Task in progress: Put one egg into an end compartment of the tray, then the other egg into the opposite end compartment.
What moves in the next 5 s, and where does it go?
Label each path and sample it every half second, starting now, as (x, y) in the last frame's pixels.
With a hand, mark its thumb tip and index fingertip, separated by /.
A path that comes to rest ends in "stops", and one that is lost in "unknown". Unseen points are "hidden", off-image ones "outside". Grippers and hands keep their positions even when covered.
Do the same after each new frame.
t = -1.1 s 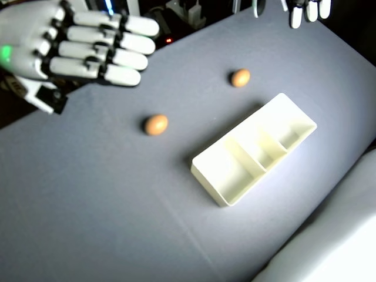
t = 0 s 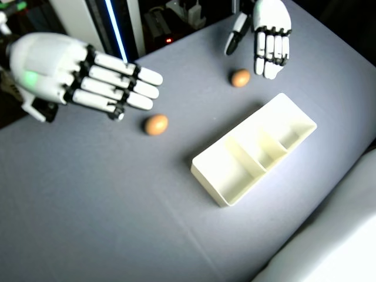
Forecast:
brown egg: (240, 78) (240, 78) (241, 76) (244, 69) (247, 62) (266, 63) (283, 83) (286, 110) (287, 117) (288, 125) (288, 129)
left robot hand: (115, 73)/(162, 80) (114, 74)/(161, 82) (113, 75)/(160, 83) (113, 76)/(160, 83) (112, 76)/(159, 84) (111, 77)/(158, 85) (112, 78)/(159, 86) (117, 84)/(161, 93) (129, 97)/(168, 105) (142, 110)/(176, 118) (149, 118)/(175, 125)
right robot hand: (227, 53)/(259, 73) (227, 63)/(250, 84) (228, 70)/(243, 91) (231, 67)/(244, 84) (234, 63)/(245, 77) (251, 68)/(265, 80) (268, 84)/(286, 99) (274, 92)/(294, 113) (275, 72)/(297, 88) (276, 52)/(299, 64) (278, 40)/(301, 50)

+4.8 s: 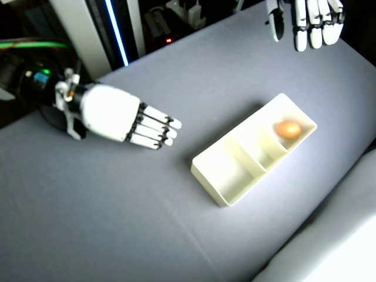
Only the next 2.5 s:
left robot hand: (149, 118)/(180, 125) (150, 119)/(168, 125) (173, 107)/(197, 110) (216, 148)/(236, 150) (230, 151)/(264, 155) (216, 114)/(266, 115)

